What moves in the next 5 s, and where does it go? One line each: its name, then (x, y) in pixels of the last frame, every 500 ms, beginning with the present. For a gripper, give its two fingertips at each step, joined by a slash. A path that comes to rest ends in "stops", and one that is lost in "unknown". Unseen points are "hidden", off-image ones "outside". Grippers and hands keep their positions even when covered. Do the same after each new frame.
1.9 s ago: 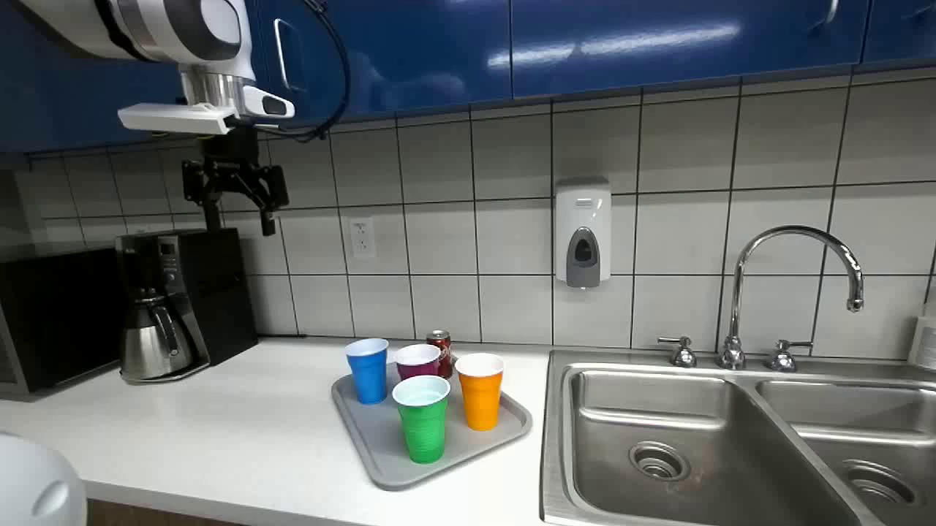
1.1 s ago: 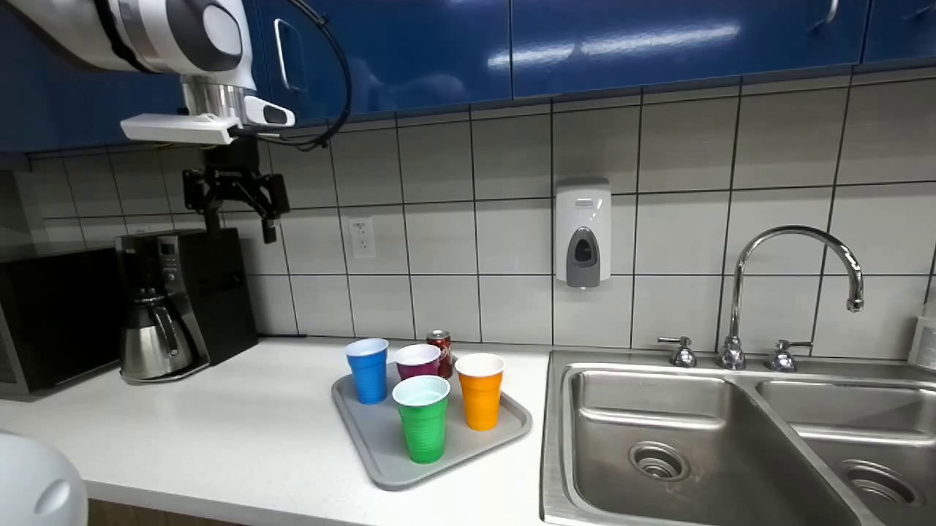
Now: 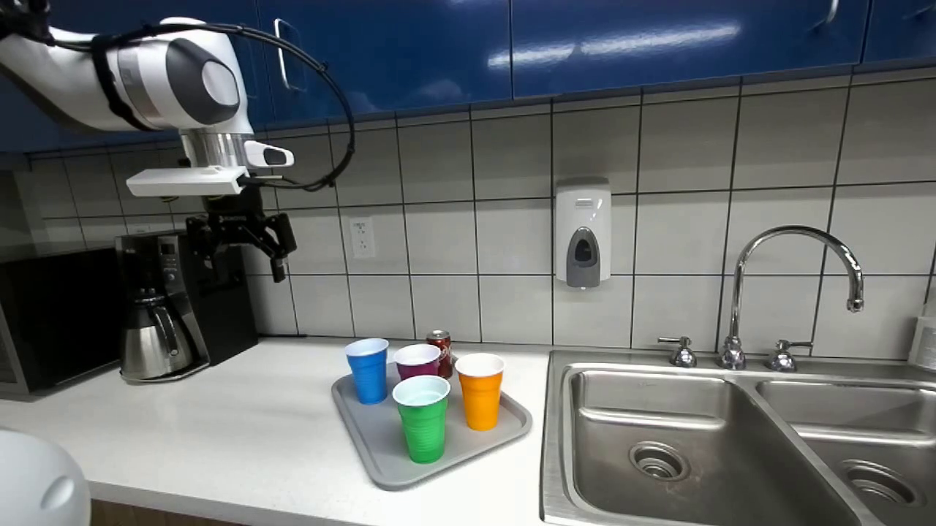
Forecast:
gripper: (281, 280)/(227, 282) (294, 295)/(241, 299) (306, 311)/(255, 315) (317, 323)/(269, 328) (338, 323)/(293, 328) (349, 327)/(306, 331) (355, 337)/(314, 341) (358, 345)/(317, 349) (362, 354)/(322, 358) (355, 363)/(334, 365) (349, 360)/(347, 360)

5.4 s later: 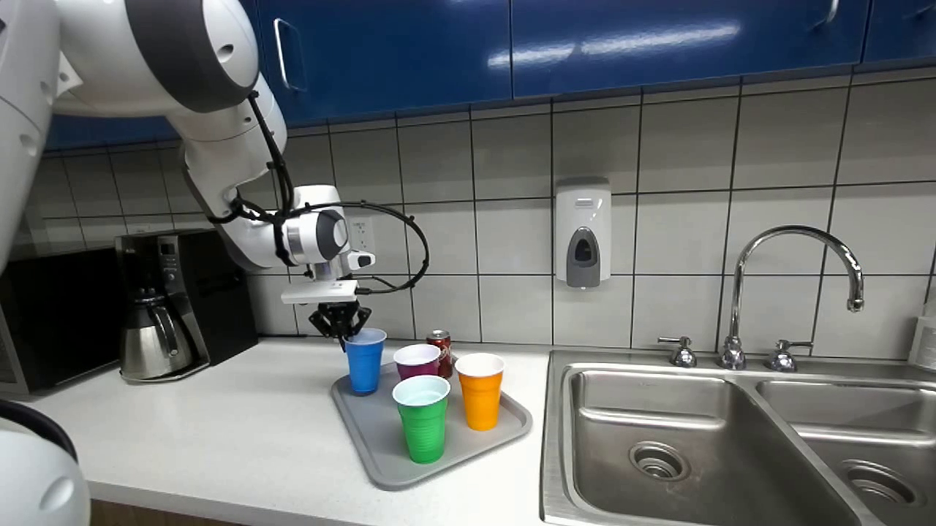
blue plastic cup: (364, 361) (350, 351) (334, 352) (319, 355) (304, 358) (303, 363) stops
gripper: (349, 350)/(347, 350) (336, 338)/(334, 339) (315, 338)/(312, 338) (297, 339)/(295, 339) (289, 347)/(287, 347) (287, 354)/(285, 355) (293, 356)/(278, 358) (305, 349)/(266, 355) (308, 338)/(265, 344) (312, 326)/(269, 332) (324, 324)/(281, 330)

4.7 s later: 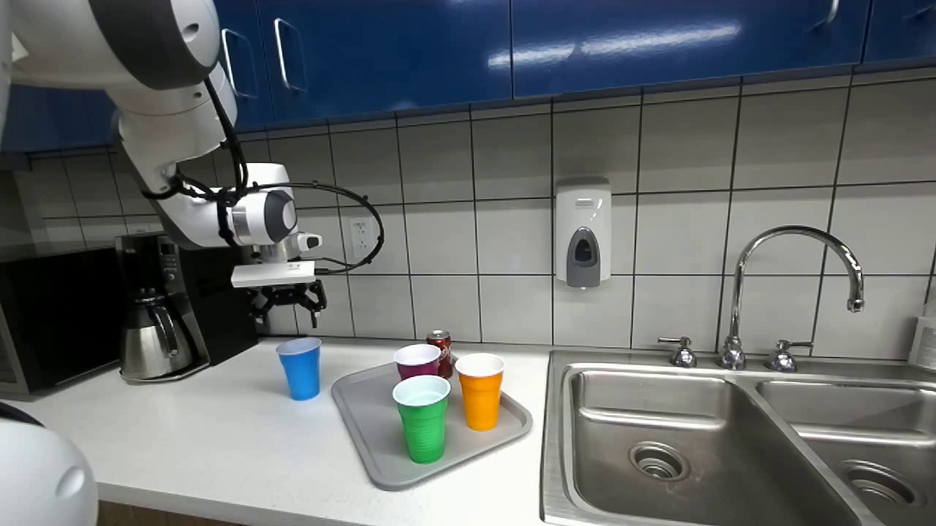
gripper: (314, 325)/(271, 331) (329, 323)/(286, 330) (344, 321)/(301, 328) (361, 324)/(318, 331) (379, 329)/(336, 337) (399, 336)/(356, 343) (412, 343)/(369, 349) (416, 349)/(373, 355) (418, 355)/(375, 361) (421, 363)/(379, 369) (416, 371)/(390, 374)

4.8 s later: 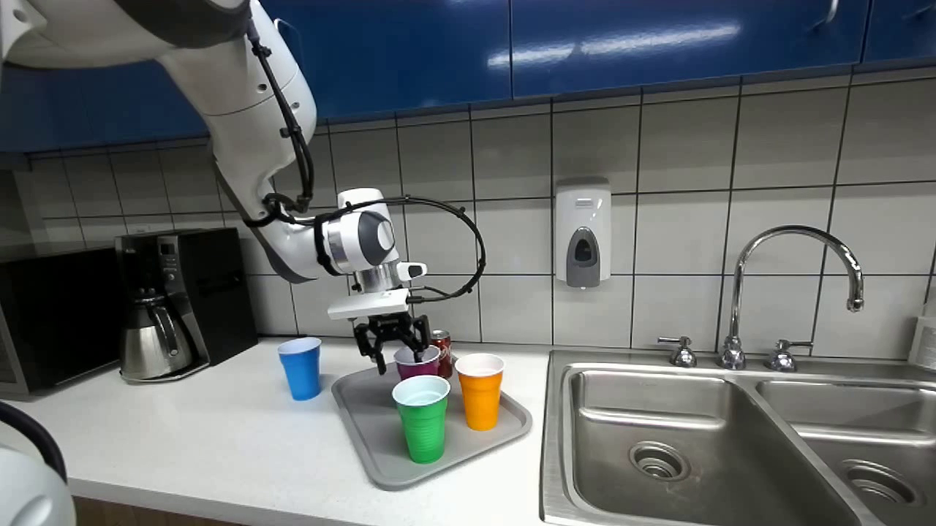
purple plastic cup: (418, 376) (419, 375) (420, 373) (417, 368) (407, 360) (389, 357) (370, 355) (353, 359) (339, 365) (326, 371) (314, 378)
gripper: (420, 368)/(384, 373) (410, 372)/(398, 374) (405, 372)/(403, 372) (402, 366)/(401, 366) (391, 354)/(390, 354) (373, 351)/(372, 351) (354, 349)/(353, 349) (335, 352)/(334, 352) (318, 359)/(317, 359) (305, 365)/(303, 365) (295, 371)/(294, 371)

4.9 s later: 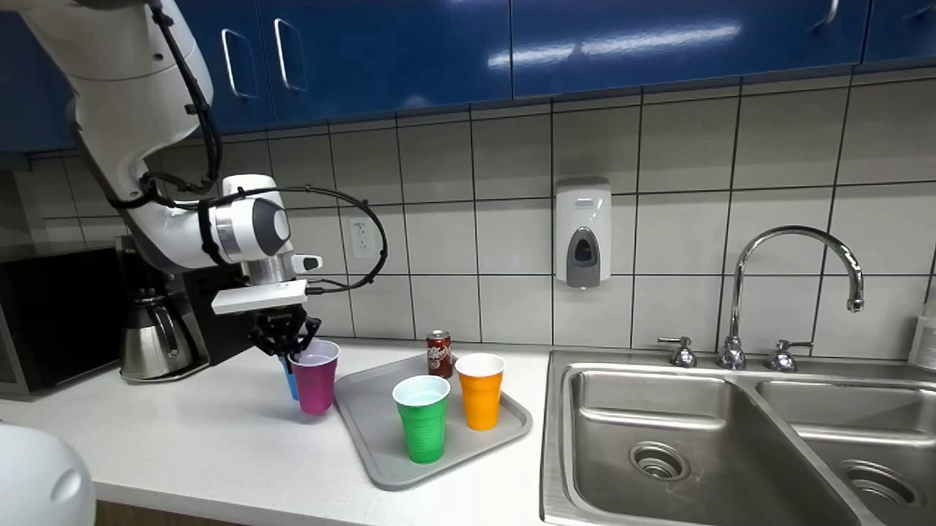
purple plastic cup: (314, 377) (311, 384) (307, 391) stops
gripper: (296, 370)/(295, 370) (293, 379)/(291, 379) (293, 384)/(289, 385) (306, 379)/(273, 386) (313, 372)/(265, 382) (316, 366)/(268, 376) (323, 352)/(275, 361) (337, 341)/(290, 350) (350, 341)/(304, 349) (363, 347)/(317, 355) (375, 353)/(329, 361)

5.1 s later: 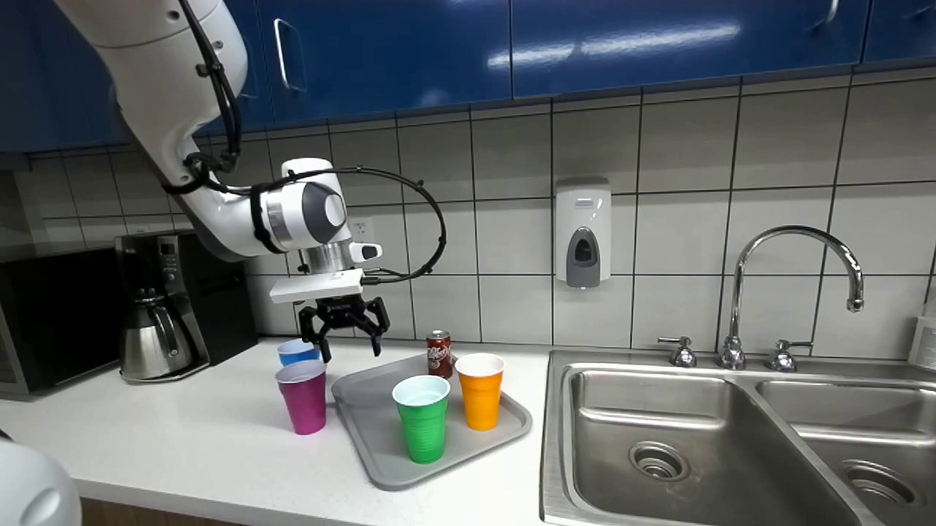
gripper: (377, 354)/(330, 361) (386, 353)/(340, 359) (393, 355)/(345, 362) (398, 365)/(351, 371) (406, 374)/(359, 379) (411, 384)/(363, 389) (417, 392)/(370, 395) (420, 402)/(373, 405) (417, 406)/(391, 408) (406, 406)/(405, 406) (406, 402)/(405, 402)

